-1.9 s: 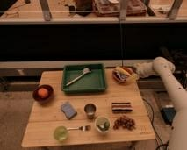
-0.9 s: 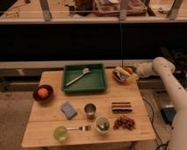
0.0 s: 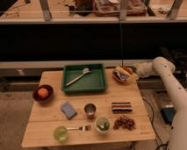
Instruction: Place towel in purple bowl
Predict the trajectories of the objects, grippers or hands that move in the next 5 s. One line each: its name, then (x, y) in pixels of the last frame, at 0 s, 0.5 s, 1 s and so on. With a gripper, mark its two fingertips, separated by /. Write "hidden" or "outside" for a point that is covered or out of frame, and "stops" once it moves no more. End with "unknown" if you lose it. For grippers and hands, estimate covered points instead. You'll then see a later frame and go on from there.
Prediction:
robot's right gripper: (127, 78)/(132, 66) (130, 79)/(131, 64) (137, 77)/(133, 60) (137, 76)/(131, 60) (138, 75)/(130, 60) (138, 70)/(125, 60) (135, 71)/(121, 63) (133, 70)/(117, 64) (128, 72)/(112, 68) (127, 77)/(112, 72) (128, 77)/(113, 72)

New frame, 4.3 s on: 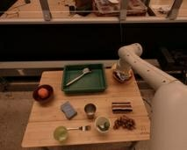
orange bowl: (123, 75) (123, 75) (123, 75) (123, 75) (123, 75) (123, 75) (123, 75) (123, 75) (123, 76) (124, 78) (126, 79)
yellow toy corn: (123, 72) (123, 72) (123, 72) (123, 72) (123, 72) (123, 72) (123, 72) (123, 72) (125, 73) (127, 76) (129, 77)
robot's right gripper: (126, 75)/(111, 71) (128, 77)/(113, 72) (127, 77)/(113, 71) (125, 76)/(111, 70) (123, 76)/(109, 69) (121, 76)/(107, 70) (120, 78)/(106, 72) (121, 79)/(108, 72) (119, 78)/(111, 73) (116, 75)/(115, 75) (119, 73)/(118, 72)

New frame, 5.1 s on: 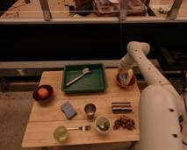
small grey-blue towel: (123, 78) (122, 74) (120, 70) (119, 67) (105, 74) (88, 83) (67, 94) (44, 99) (31, 95) (38, 90) (41, 90)
robot's right gripper: (119, 72)/(119, 71) (122, 64)/(121, 64) (119, 58)/(118, 57) (118, 58)/(117, 57) (105, 64)/(104, 63) (84, 78)/(83, 77) (61, 91)/(60, 91) (35, 97)/(33, 97) (20, 93)/(18, 93) (29, 85)/(27, 85) (38, 86)/(29, 84)

